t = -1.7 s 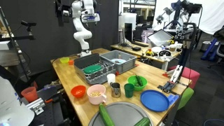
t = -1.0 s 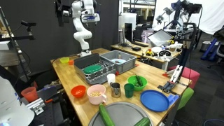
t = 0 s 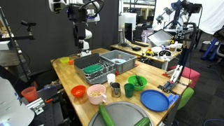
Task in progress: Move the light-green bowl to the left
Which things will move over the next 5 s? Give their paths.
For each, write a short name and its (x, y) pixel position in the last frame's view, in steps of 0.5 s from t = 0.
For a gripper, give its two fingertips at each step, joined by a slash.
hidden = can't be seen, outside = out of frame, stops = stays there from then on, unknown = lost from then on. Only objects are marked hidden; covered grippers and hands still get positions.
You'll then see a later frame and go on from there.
gripper: (82, 48)/(78, 46) (86, 47)/(82, 45) (106, 49)/(99, 47) (115, 53)/(108, 50) (115, 53)/(108, 50) (120, 57)/(113, 53) (123, 66)/(114, 62) (123, 64)/(115, 61) (128, 69)/(119, 66) (130, 75)/(121, 73) (132, 78)/(122, 77)

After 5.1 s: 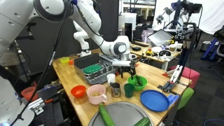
light-green bowl with cucumbers: (137, 83) (137, 83) (137, 83) (139, 82) (140, 82) (136, 76) (131, 69) (127, 63) (121, 61) (117, 60) (107, 56)
gripper: (132, 79)/(123, 78) (134, 80)/(125, 80) (132, 82)/(128, 82) (132, 81)/(131, 81) (132, 81)/(132, 81) (135, 75)/(135, 75) (131, 69)/(131, 69) (119, 62)/(119, 62) (110, 60)/(110, 60) (110, 60)/(110, 60) (100, 57)/(100, 57)

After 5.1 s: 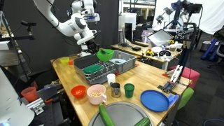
light-green bowl with cucumbers: (105, 55) (101, 54) (97, 53) (92, 54) (87, 55) (83, 56) (78, 57) (73, 59) (68, 62) (66, 65) (64, 68)
gripper: (98, 56)/(98, 56) (90, 54)/(90, 54) (90, 54)/(89, 54) (87, 55)/(86, 56) (79, 55)/(79, 56) (72, 59)/(72, 59) (72, 61)/(71, 61) (70, 61)/(70, 62) (63, 67)/(63, 67) (57, 72)/(57, 72) (62, 72)/(62, 73)

